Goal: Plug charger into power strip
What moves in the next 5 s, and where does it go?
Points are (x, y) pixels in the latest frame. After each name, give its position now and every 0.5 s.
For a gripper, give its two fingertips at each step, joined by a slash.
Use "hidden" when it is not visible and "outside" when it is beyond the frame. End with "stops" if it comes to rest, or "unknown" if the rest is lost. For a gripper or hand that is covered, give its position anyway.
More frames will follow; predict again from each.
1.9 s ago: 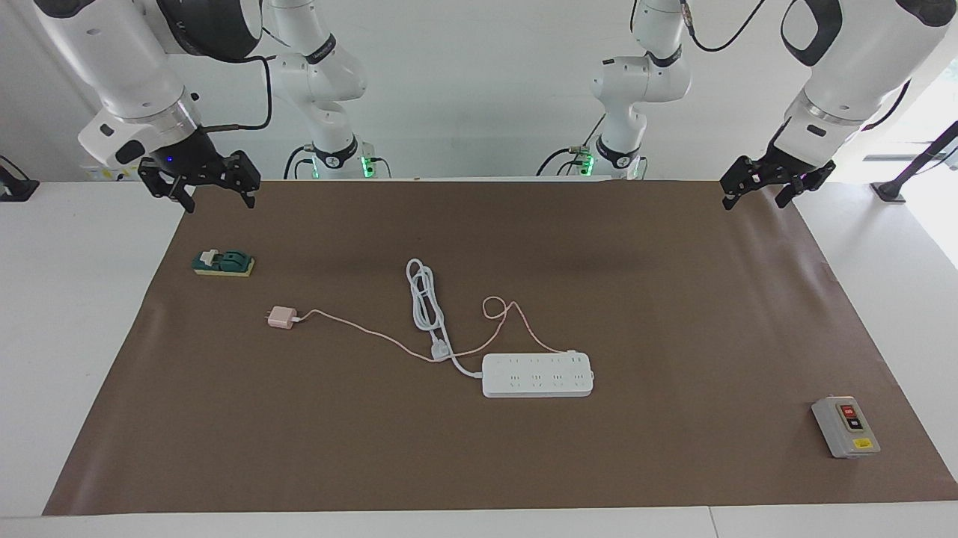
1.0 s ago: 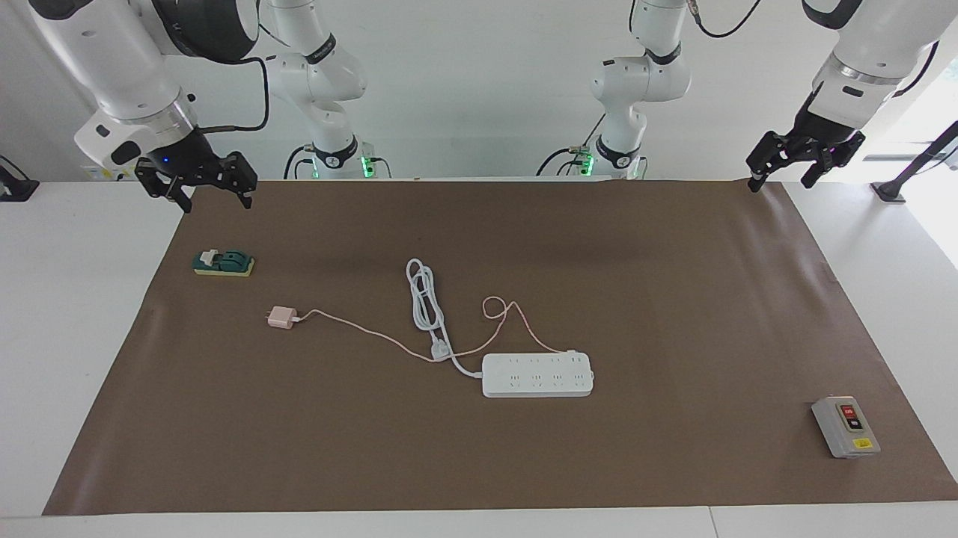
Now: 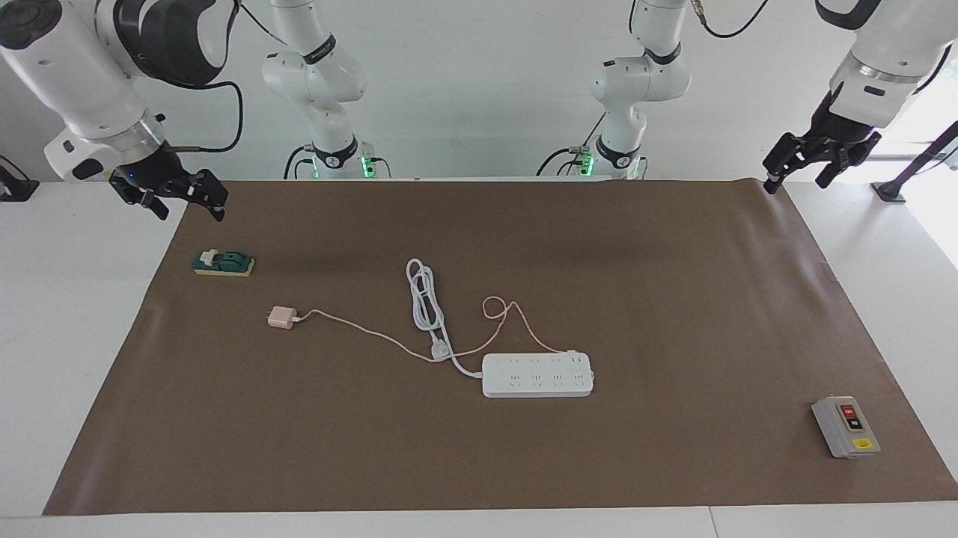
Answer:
pink charger with cable: (281, 317) (281, 317) (281, 317) (281, 317) (281, 317) (281, 317) (281, 317) (281, 317) (282, 316) (285, 315) (301, 312)
robot's left gripper: (770, 188)/(818, 182) (761, 193)/(809, 188) (739, 201)/(788, 198) (699, 215)/(743, 219) (618, 213)/(646, 233) (593, 273)/(593, 295) (586, 295)/(577, 322) (564, 276)/(553, 302) (548, 266)/(541, 289) (539, 265)/(535, 289) (536, 264)/(531, 287)
robot's right gripper: (171, 221)/(218, 228) (209, 246)/(234, 268) (249, 274)/(249, 308) (265, 292)/(257, 328) (279, 292)/(275, 327) (281, 296)/(274, 329) (286, 300)/(279, 332) (285, 304)/(276, 336) (289, 311)/(284, 328) (290, 310)/(285, 327) (313, 307)/(312, 325)

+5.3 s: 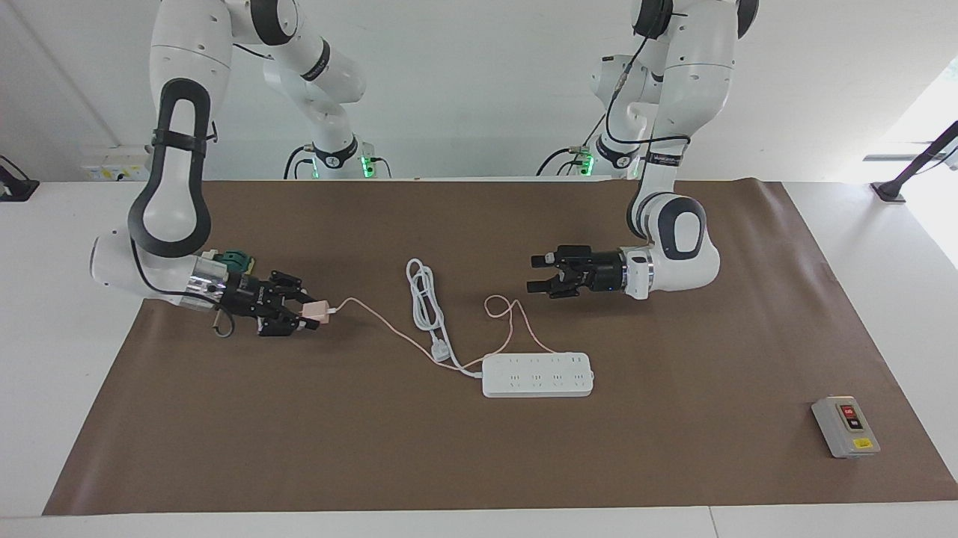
pink charger with cable: (316, 311) (412, 305) (469, 294) (506, 283) stops
robot's right gripper: (348, 302)/(349, 322) (424, 298)/(426, 319) (479, 284)/(482, 305) (504, 276)/(509, 297) stops

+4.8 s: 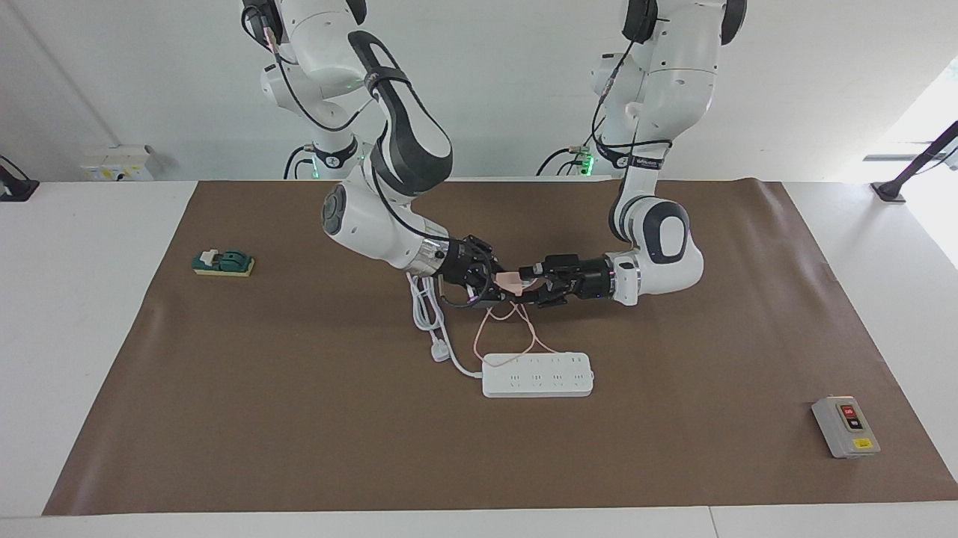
pink charger with cable: (509, 282) (509, 282) (510, 284) (522, 292) (556, 302) (666, 275) (744, 244) (777, 240) (778, 241) (749, 246) (709, 260)
robot's left gripper: (524, 275)/(519, 298) (518, 272)/(514, 297) (509, 282)/(508, 291) (519, 288)/(519, 297) (590, 299)/(594, 308) (689, 255)/(698, 261) (759, 236)/(768, 240) (786, 230)/(799, 233) (783, 230)/(797, 232) (737, 245)/(750, 241) (689, 268)/(698, 258)
robot's right gripper: (507, 276)/(511, 297) (507, 276)/(511, 297) (506, 278)/(510, 299) (499, 273)/(504, 309) (438, 286)/(435, 328) (364, 275)/(366, 313) (293, 262)/(319, 286) (235, 245)/(283, 248) (204, 210)/(260, 205) (203, 186)/(258, 181) (197, 186)/(252, 182)

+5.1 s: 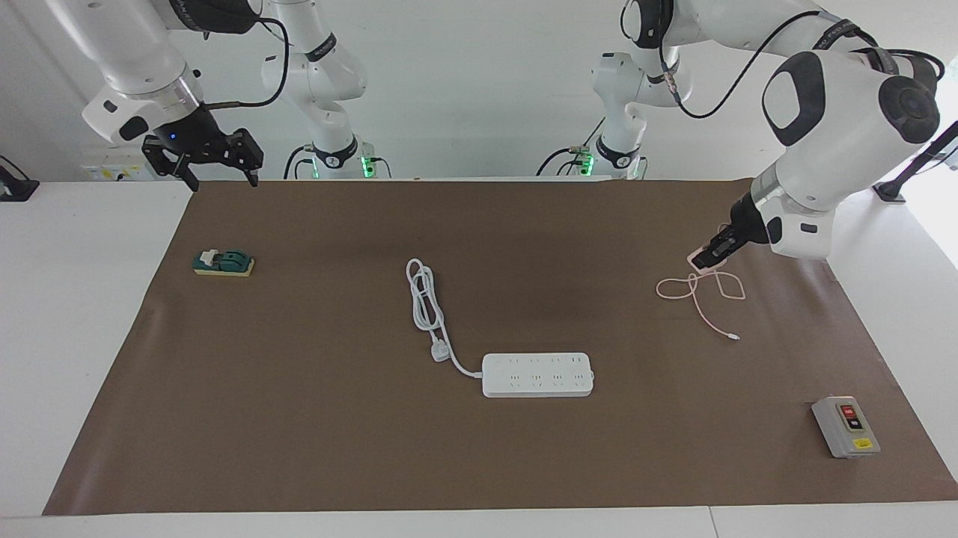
pink charger with cable: (705, 262) (629, 316) (588, 350) (587, 353) stops
robot's left gripper: (682, 273)/(690, 262) (619, 336)/(620, 322) (591, 357)/(589, 343) (590, 359)/(586, 345) (579, 358)/(576, 344) stops

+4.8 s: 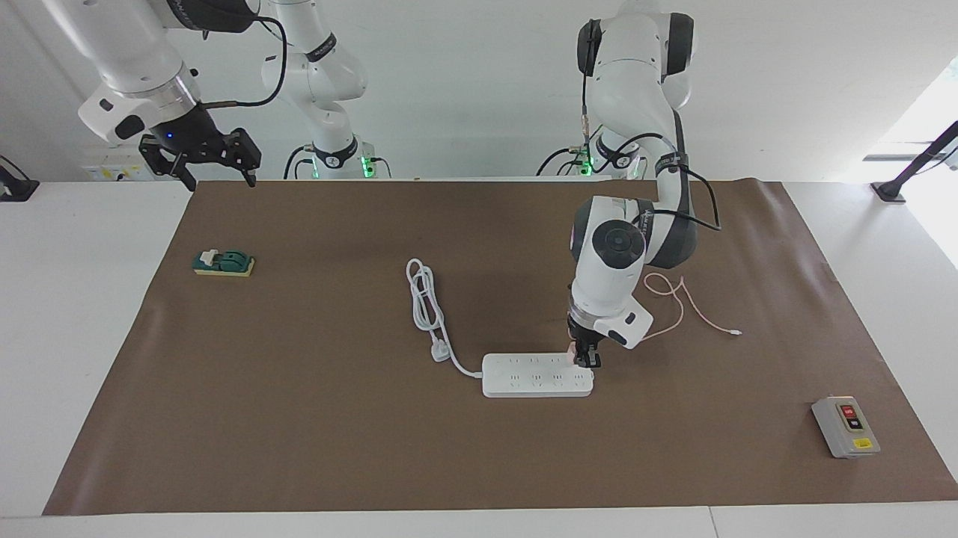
robot's left gripper: (580, 360)/(577, 347) (579, 362)/(576, 348) (579, 362)/(576, 348) (579, 362)/(576, 348) (578, 362)/(576, 349) (578, 362)/(576, 349) (580, 365)/(576, 346) (626, 364)/(616, 322) (678, 338)/(687, 298) (744, 303)/(771, 273) (767, 255)/(803, 234)

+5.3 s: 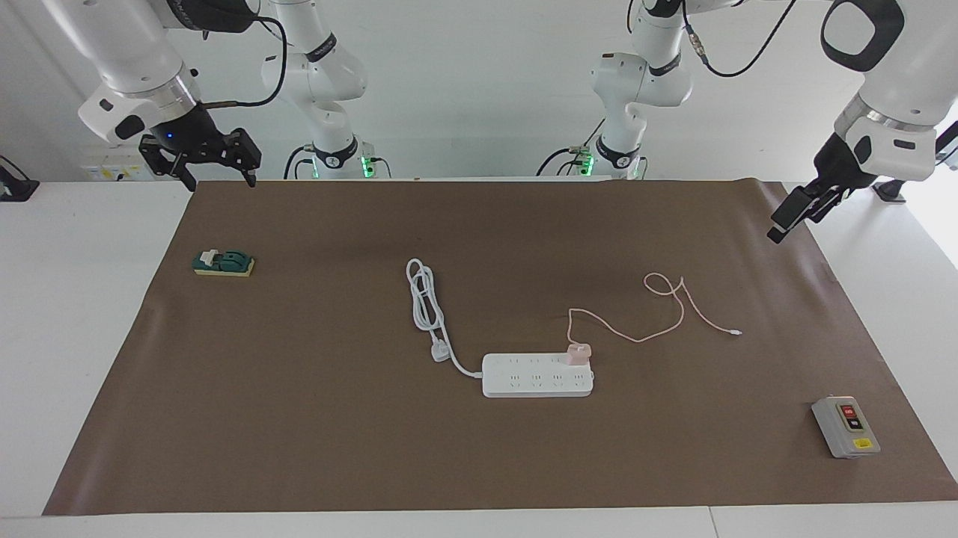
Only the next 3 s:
robot's left gripper: (784, 228)/(819, 210) (796, 211)/(836, 200) (770, 188)/(809, 178) (735, 197)/(781, 189) (714, 199)/(763, 197) (699, 199)/(749, 198) (698, 198)/(747, 197)

